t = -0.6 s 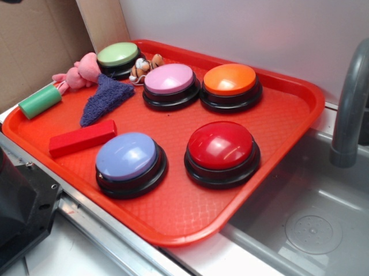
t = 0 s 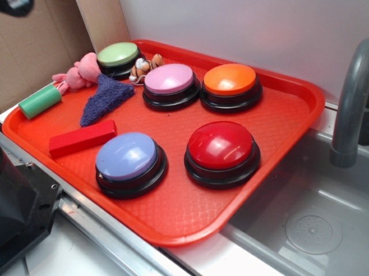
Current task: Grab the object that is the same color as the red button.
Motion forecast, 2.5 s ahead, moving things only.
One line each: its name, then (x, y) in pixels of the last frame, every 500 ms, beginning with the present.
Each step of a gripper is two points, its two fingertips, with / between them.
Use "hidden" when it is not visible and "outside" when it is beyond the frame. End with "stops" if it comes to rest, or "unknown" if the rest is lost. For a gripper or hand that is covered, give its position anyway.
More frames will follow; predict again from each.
robot's right gripper: (2, 4)/(31, 13) (42, 48)/(68, 65) (61, 94)/(73, 116) (73, 121)/(81, 146) (74, 133)/(80, 155) (71, 137)/(78, 153)

